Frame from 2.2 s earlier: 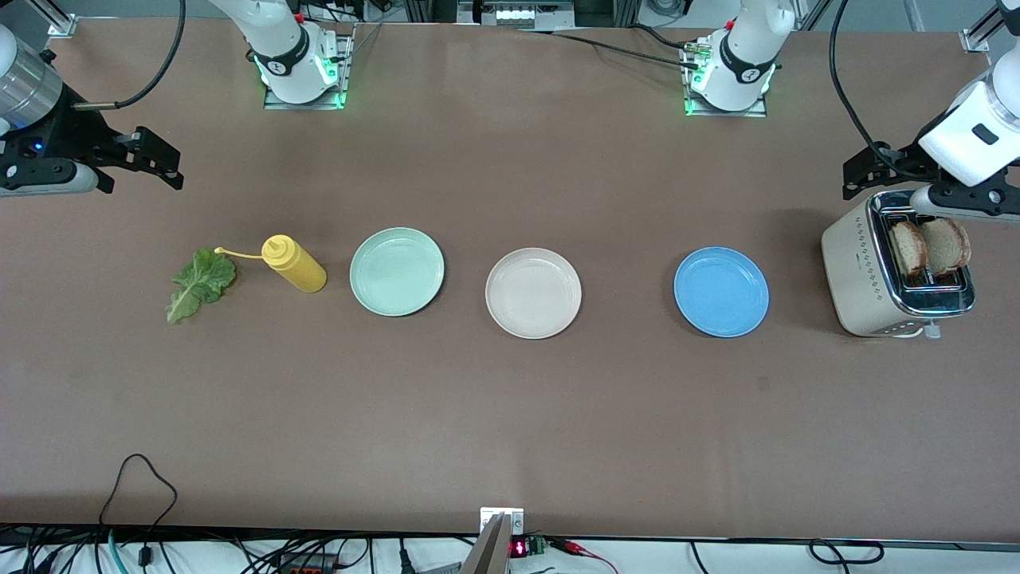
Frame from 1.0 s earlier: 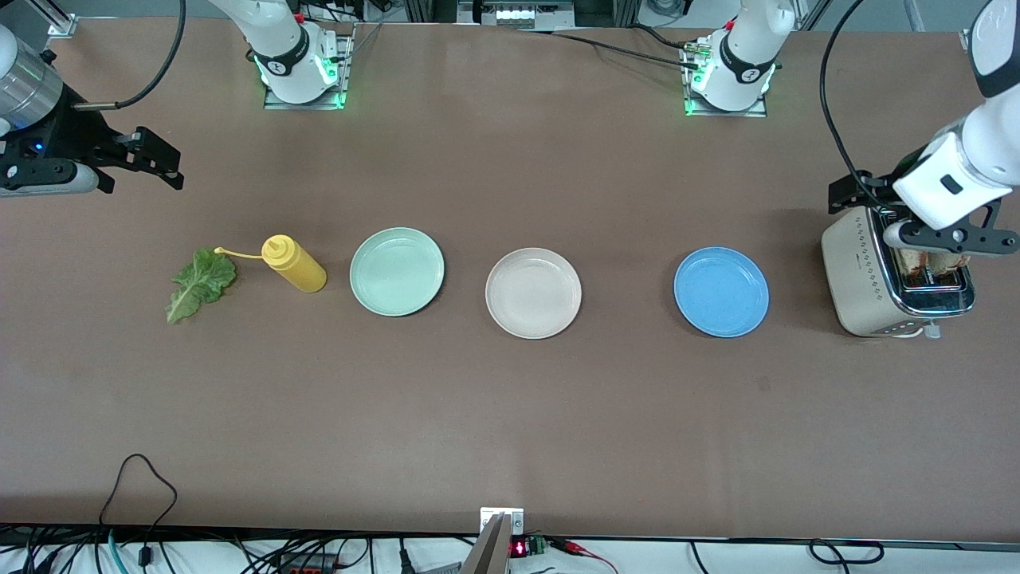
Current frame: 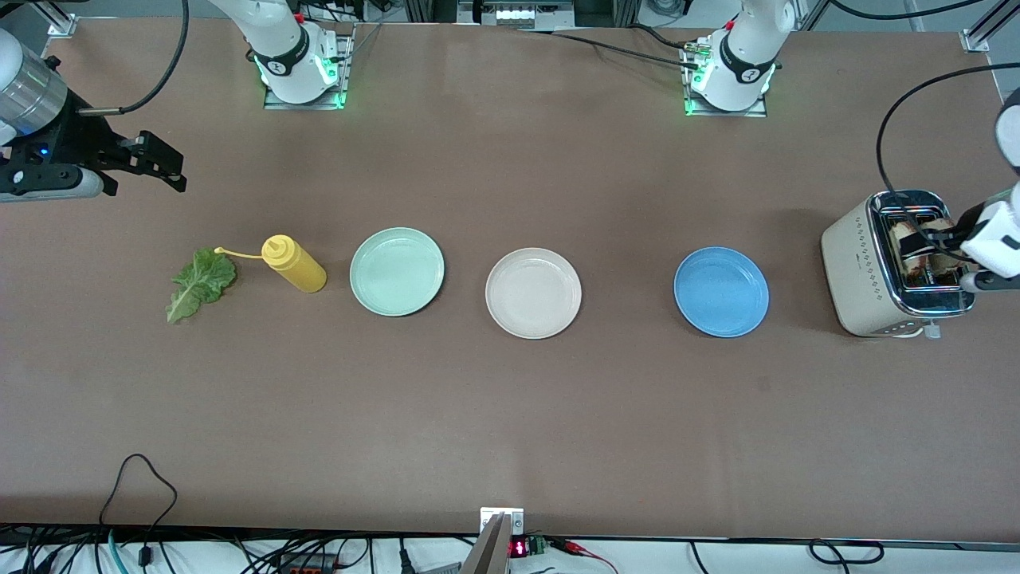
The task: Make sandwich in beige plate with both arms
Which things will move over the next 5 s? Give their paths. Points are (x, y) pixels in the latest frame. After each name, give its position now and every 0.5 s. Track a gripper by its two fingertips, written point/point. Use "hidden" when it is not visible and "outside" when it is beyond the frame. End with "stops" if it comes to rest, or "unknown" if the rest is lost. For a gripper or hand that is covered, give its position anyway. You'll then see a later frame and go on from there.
bread slice: (905, 254) (905, 254) (906, 253) (916, 246) (910, 233) (841, 228) (695, 250) (598, 267) (544, 278) (529, 282) (530, 285)
robot's left gripper: (905, 254)/(963, 250) (887, 253)/(938, 250) (902, 245)/(915, 244) (916, 238)/(922, 238) (954, 210)/(960, 210) (855, 207)/(860, 209) (699, 236)/(703, 237) (582, 265)/(585, 266) (552, 274)/(554, 275) stops
robot's right gripper: (117, 190)/(180, 187) (118, 192)/(182, 189) (119, 192)/(182, 189) (119, 191)/(182, 188) (119, 191)/(182, 188) (119, 191)/(182, 188) (119, 190)/(182, 188) (133, 193)/(194, 179) (155, 210)/(201, 176) (187, 238)/(215, 193) (224, 264)/(243, 219)

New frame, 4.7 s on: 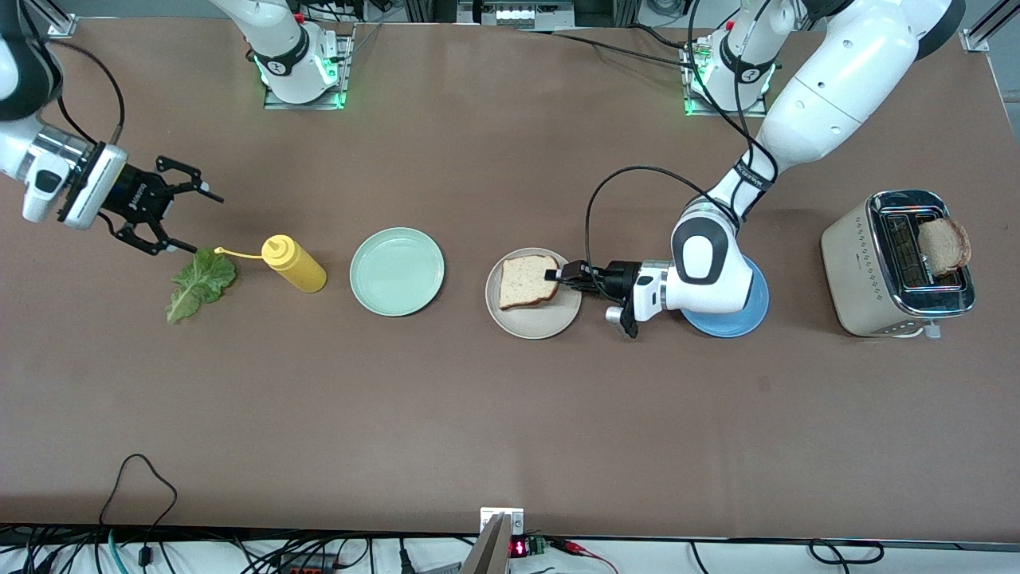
yellow mustard bottle: (295, 265) (295, 265) (295, 265) (295, 265) (296, 267) (299, 281) (306, 295) (337, 318) (373, 330) (415, 321) (451, 305)
robot's left gripper: (545, 276)/(546, 277) (547, 278)/(552, 284) (564, 276)/(580, 297) (596, 269)/(618, 295) (643, 261)/(672, 289) (699, 254)/(734, 284) (755, 229)/(805, 253) (827, 206)/(892, 218) (870, 194)/(937, 198) (856, 189)/(921, 194) (855, 188)/(921, 193)
robot's right gripper: (198, 249)/(223, 204) (235, 267)/(251, 222) (254, 278)/(266, 234) (276, 284)/(285, 241) (294, 284)/(303, 243) (310, 286)/(315, 258) (323, 308)/(326, 287) (362, 338)/(363, 316) (395, 348)/(394, 326) (442, 338)/(441, 317) (464, 323)/(460, 305)

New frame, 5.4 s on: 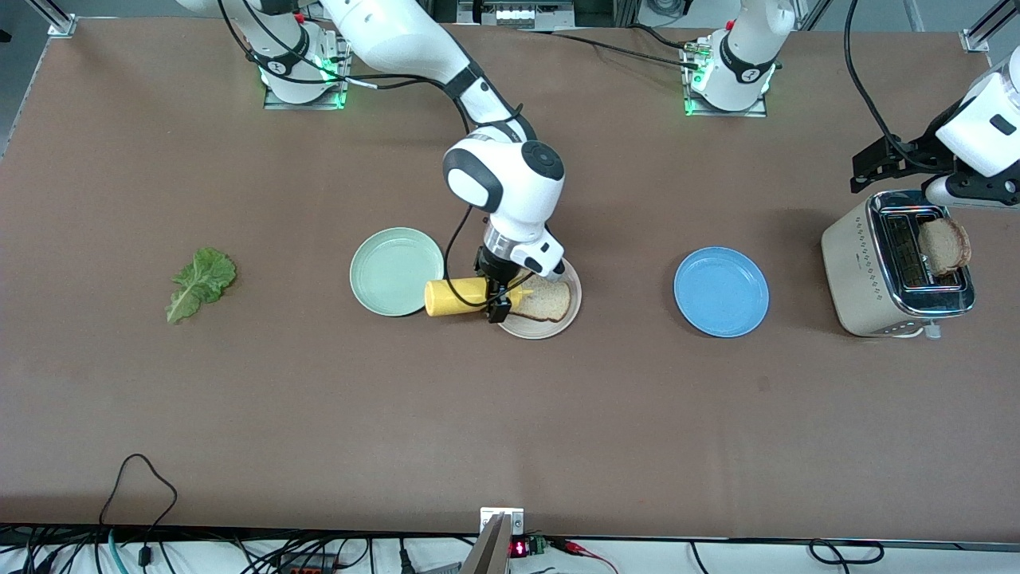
yellow mustard bottle: (472, 297) (471, 300) (445, 306) (375, 317) (347, 296) (315, 276) (308, 271) (306, 267) (299, 265) (292, 264) (290, 263)
robot's right gripper: (483, 318)/(478, 300) (483, 323)/(478, 306) (462, 330)/(464, 309) (393, 337)/(396, 312) (370, 312)/(372, 288) (337, 290)/(339, 267) (321, 278)/(323, 256) (320, 271)/(322, 250) (299, 286)/(302, 243) (265, 280)/(266, 236) (226, 294)/(225, 249)

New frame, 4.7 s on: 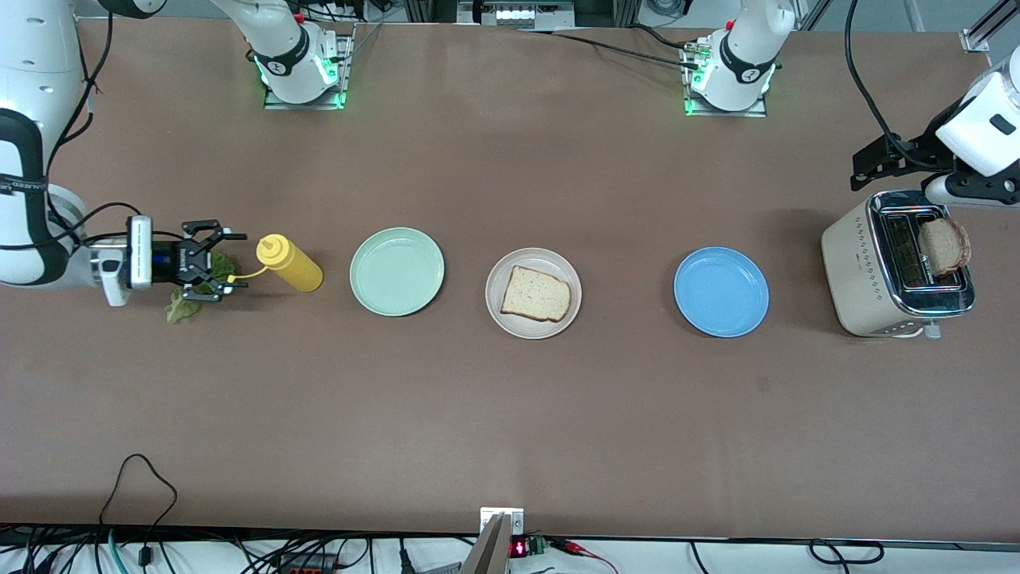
green lettuce leaf: (201, 282) (201, 282) (201, 282) (201, 282) (201, 282) (201, 282) (200, 282) (198, 281) (188, 281) (134, 276) (166, 264)
robot's right gripper: (248, 283)/(247, 238) (202, 303)/(203, 257) (156, 301)/(177, 259) (148, 282)/(191, 267) (151, 293)/(198, 289) (148, 298)/(194, 295) (150, 306)/(184, 304) (163, 307)/(173, 306) (167, 308)/(169, 307) (132, 304)/(134, 303) (171, 284)/(172, 283)

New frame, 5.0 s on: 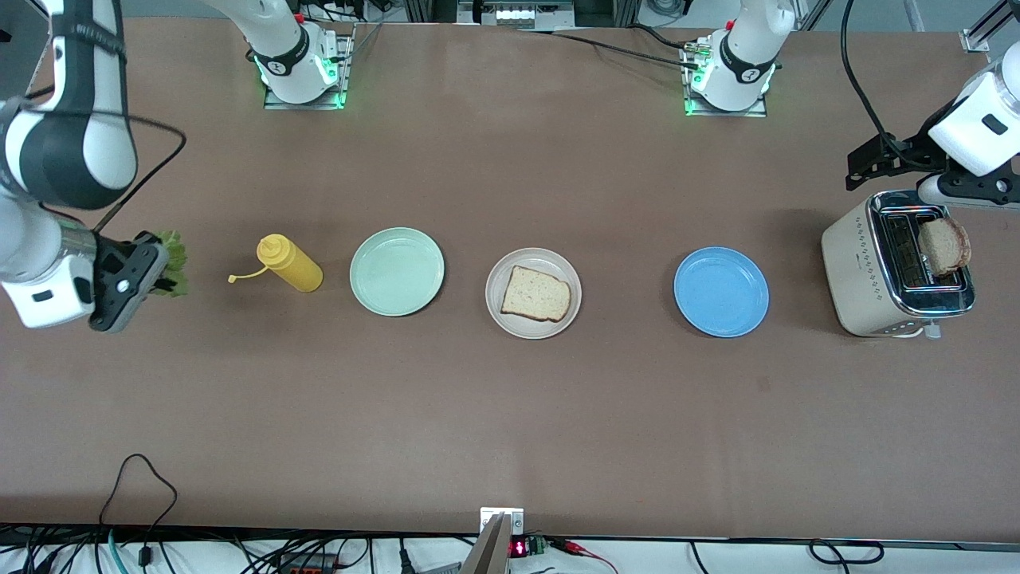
green lettuce leaf: (159, 265) (272, 260) (408, 266) (469, 281) (509, 291) (537, 298) stops
robot's left gripper: (850, 184)/(915, 190) (850, 184)/(915, 190) (850, 184)/(915, 190) (850, 184)/(915, 190) (850, 184)/(915, 190) (850, 184)/(915, 190) (850, 184)/(915, 190) (851, 190)/(915, 195) (907, 212)/(965, 210) (965, 229)/(1018, 229) (952, 232)/(986, 235)
robot's right gripper: (166, 286)/(167, 284) (286, 268)/(287, 266) (426, 266)/(426, 264) (505, 281)/(506, 279) (531, 298)/(531, 296) (555, 297)/(557, 294) (535, 314)/(549, 282) (442, 325)/(472, 281) (425, 312)/(471, 277) (424, 290)/(478, 270) (320, 284)/(375, 276)

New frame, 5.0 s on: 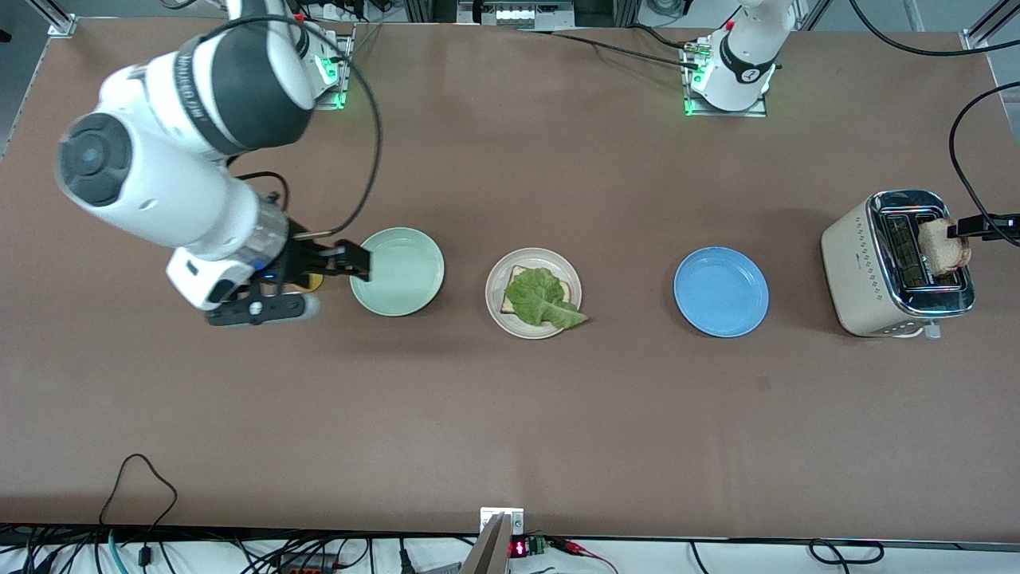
bread slice: (940, 249) (940, 249) (944, 248) (963, 233) (959, 207) (835, 223) (691, 253) (571, 274) (547, 275) (541, 283) (534, 292)
robot's left gripper: (951, 233)/(984, 235) (945, 241)/(960, 242) (949, 245)/(955, 246) (993, 216)/(1000, 217) (995, 188)/(1003, 190) (841, 207)/(846, 210) (666, 243)/(669, 246) (592, 266)/(594, 268) (570, 270)/(571, 272) (565, 278)/(565, 280) (556, 284)/(559, 288)
robot's right gripper: (311, 283)/(366, 276) (203, 287)/(261, 286) (127, 250)/(189, 252) (129, 203)/(192, 204) (121, 192)/(184, 194) (110, 192)/(173, 195) (111, 192)/(174, 196) stops

